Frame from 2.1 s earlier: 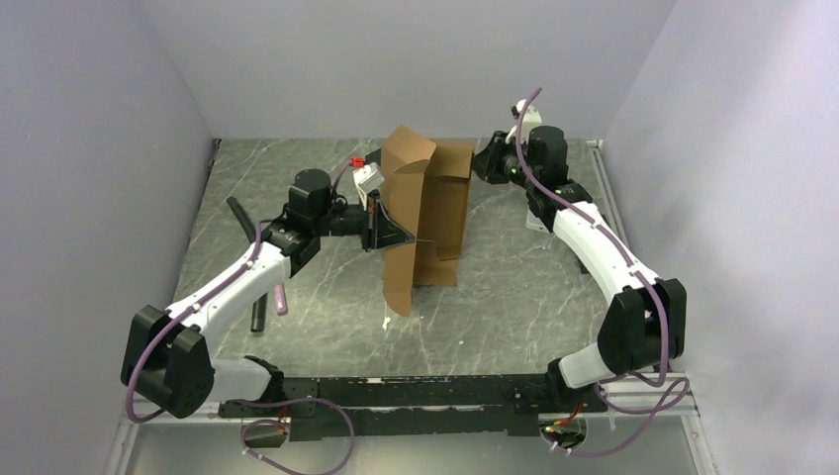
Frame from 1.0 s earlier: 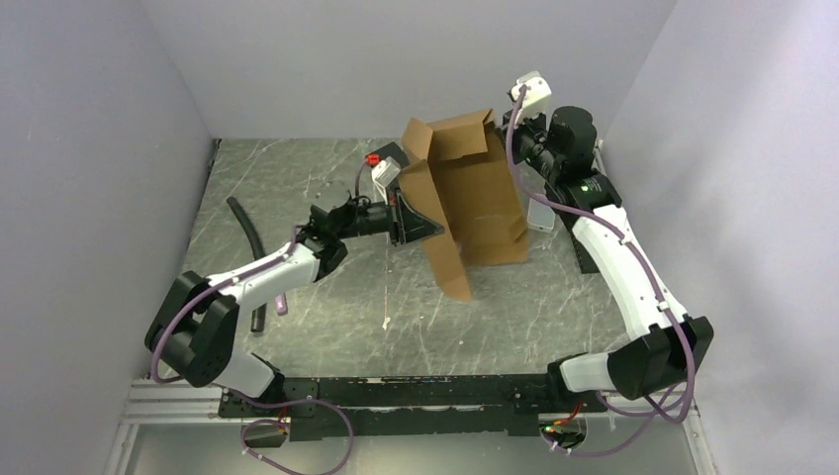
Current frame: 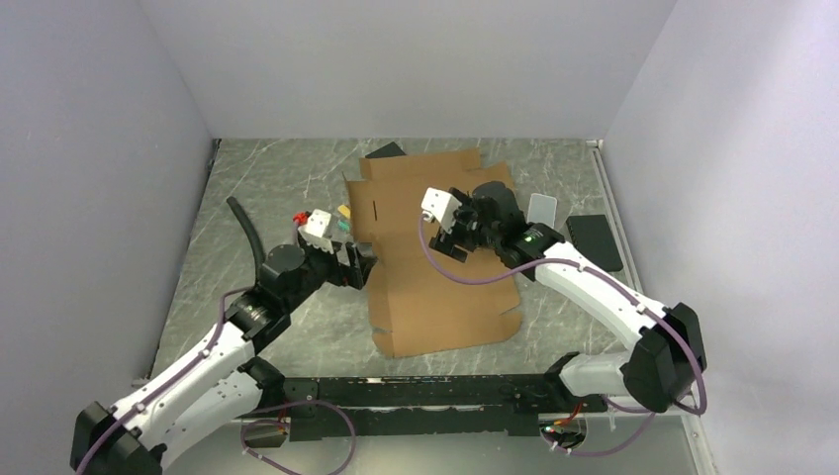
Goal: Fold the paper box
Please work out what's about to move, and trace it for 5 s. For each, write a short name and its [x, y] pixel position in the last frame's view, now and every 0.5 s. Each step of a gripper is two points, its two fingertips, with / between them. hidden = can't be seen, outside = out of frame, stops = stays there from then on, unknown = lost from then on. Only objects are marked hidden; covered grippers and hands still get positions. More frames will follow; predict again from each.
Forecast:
brown cardboard box: [437, 252] [437, 252] [437, 253] [437, 261] [438, 269] [438, 272] [437, 271] [441, 269] [453, 264] [458, 260] [459, 256]
robot's left gripper: [341, 244]/[374, 256] [315, 211]/[346, 201] [350, 196]/[350, 196] [375, 188]/[375, 188] [377, 185]/[377, 185] [377, 185]/[377, 185] [376, 185]/[376, 185] [376, 188]/[376, 188] [347, 207]/[363, 214] [324, 233]/[350, 233] [344, 186]/[362, 191]
robot's right gripper: [440, 243]/[451, 213] [447, 278]/[455, 251] [449, 279]/[457, 253] [495, 207]/[513, 171] [482, 182]/[490, 149] [476, 198]/[486, 167] [468, 207]/[479, 174] [478, 192]/[478, 192] [473, 202]/[473, 201] [471, 198]/[471, 197] [478, 183]/[478, 182]

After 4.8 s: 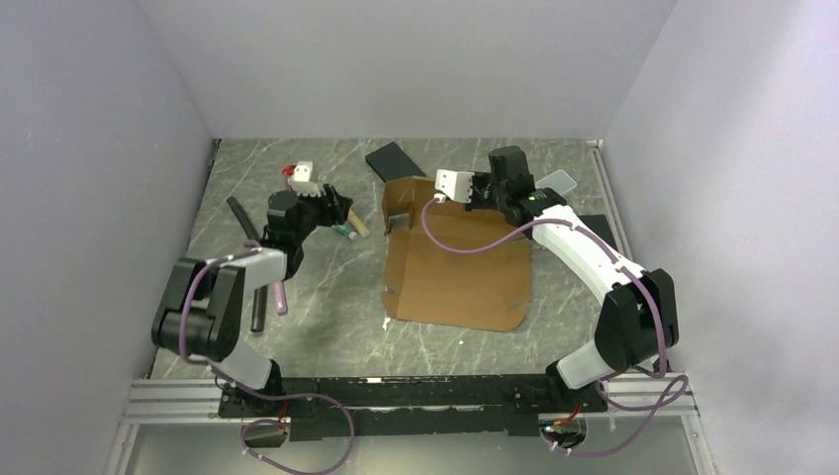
robot's left gripper: [332, 198]/[351, 199] [357, 192]/[373, 199] [366, 182]/[381, 193] [380, 182]/[394, 199] [384, 176]/[395, 196] [389, 176]/[398, 195] [402, 183]/[411, 200] [393, 174]/[403, 194] [393, 174]/[403, 192] [401, 190]/[409, 198] [398, 192]/[410, 199]
robot's right gripper: [479, 185]/[479, 184] [477, 178]/[477, 177] [478, 178]/[478, 177] [477, 177]/[477, 177] [476, 173]/[476, 172] [476, 171]/[476, 170] [476, 170]/[476, 170] [475, 170]/[475, 168] [475, 167]/[475, 166] [470, 175]/[471, 172] [468, 180]/[470, 176]

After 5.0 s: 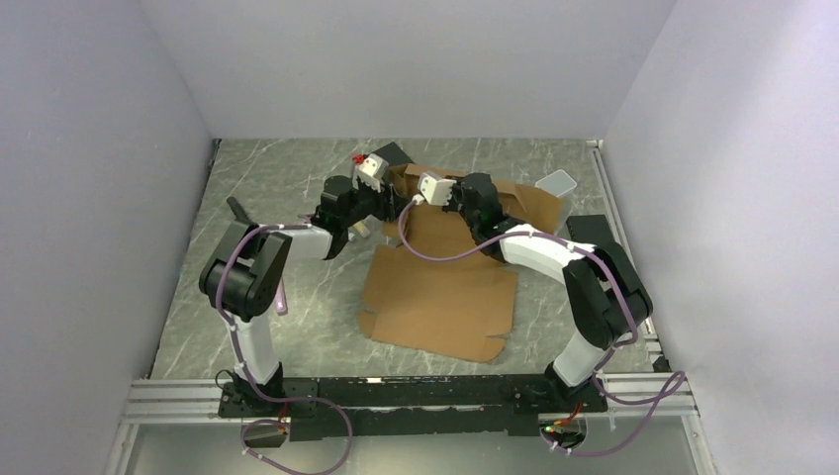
brown cardboard box: [450, 258] [445, 271] [443, 279] [443, 279] [443, 279] [447, 265] [452, 248] [454, 245] [452, 245] [448, 246] [438, 252]
robot's left gripper: [397, 191]/[410, 200] [388, 196]/[403, 204] [388, 197]/[400, 203] [388, 196]/[400, 202] [388, 196]/[400, 202] [382, 195]/[400, 204] [351, 188]/[373, 197] [377, 199]/[399, 207] [381, 190]/[392, 192] [386, 185]/[386, 185] [385, 190]/[385, 190]
robot's right gripper: [468, 181]/[469, 177] [464, 192]/[467, 184] [468, 192]/[469, 192] [487, 195]/[498, 167] [482, 198]/[488, 175] [488, 188]/[488, 188] [492, 182]/[492, 181] [491, 180]/[491, 180] [490, 181]/[490, 181] [487, 182]/[488, 182] [481, 184]/[481, 184]

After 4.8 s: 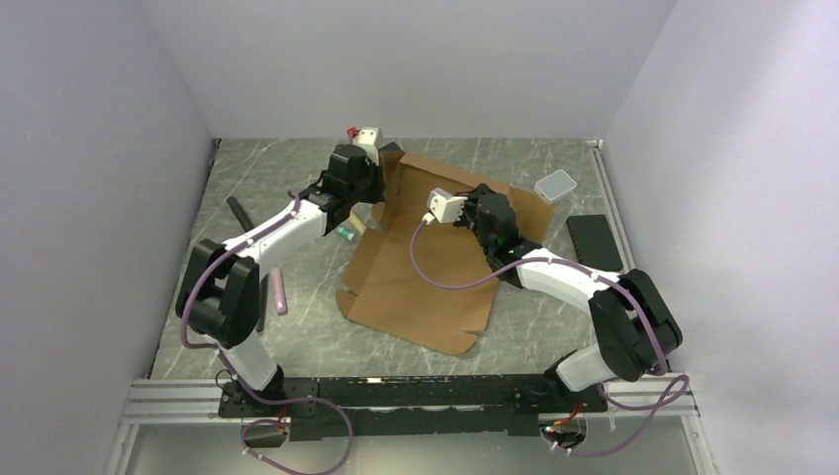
brown cardboard box: [438, 251] [438, 255] [439, 259] [439, 262] [439, 264] [439, 267] [439, 269] [439, 269] [439, 269] [437, 266] [432, 267]
robot's left gripper: [385, 186]/[385, 186] [381, 206]/[381, 206] [386, 215]/[386, 215] [386, 231]/[386, 231] [391, 232]/[391, 232] [394, 238]/[394, 238] [378, 248]/[391, 245] [360, 228]/[381, 241] [380, 215]/[396, 228] [397, 210]/[397, 210] [392, 208]/[392, 208]
robot's right gripper: [480, 185]/[481, 185] [479, 185]/[479, 185] [477, 194]/[478, 194] [476, 209]/[476, 209] [475, 209]/[475, 209] [476, 213]/[476, 212] [476, 217]/[477, 217] [476, 216]/[476, 216] [474, 217]/[474, 216] [472, 217]/[472, 217] [461, 219]/[467, 201]

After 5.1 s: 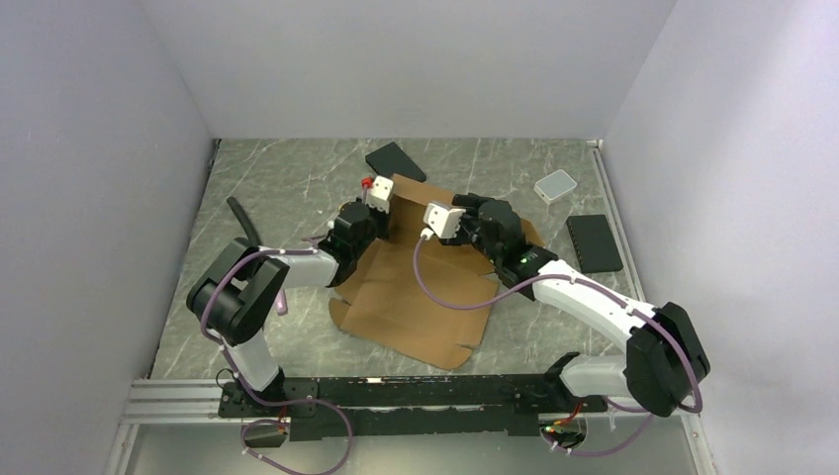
robot's left gripper: [390, 209]/[390, 209] [386, 214]/[389, 215] [382, 208]/[390, 210] [387, 208]/[387, 208] [360, 213]/[388, 219] [349, 231]/[376, 236] [370, 219]/[384, 222] [378, 219]/[378, 219] [377, 215]/[377, 215] [372, 226]/[372, 226] [370, 224]/[371, 224]
robot's right gripper: [460, 216]/[468, 195] [465, 204]/[465, 203] [463, 208]/[463, 208] [459, 210]/[459, 209] [459, 209]/[460, 208] [458, 212]/[459, 211] [458, 211]/[458, 211] [449, 226]/[459, 194] [500, 212]/[525, 180] [513, 230]/[540, 213] [512, 210]/[512, 209]

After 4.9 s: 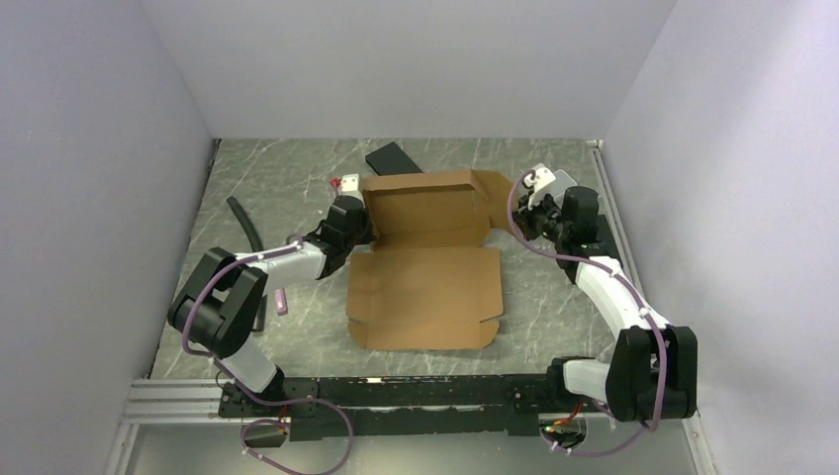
brown cardboard box: [429, 260] [436, 252] [440, 249] [444, 246] [443, 245] [444, 250] [446, 255] [446, 255] [444, 256] [440, 260] [438, 261]
robot's left gripper: [371, 225]/[371, 225] [351, 229]/[376, 227] [380, 153]/[408, 177] [413, 165]/[430, 192] [420, 168]/[435, 194] [424, 172]/[439, 198] [413, 164]/[437, 189] [459, 245]/[478, 252] [477, 254]/[495, 258] [488, 259]/[492, 259] [486, 261]/[494, 263]

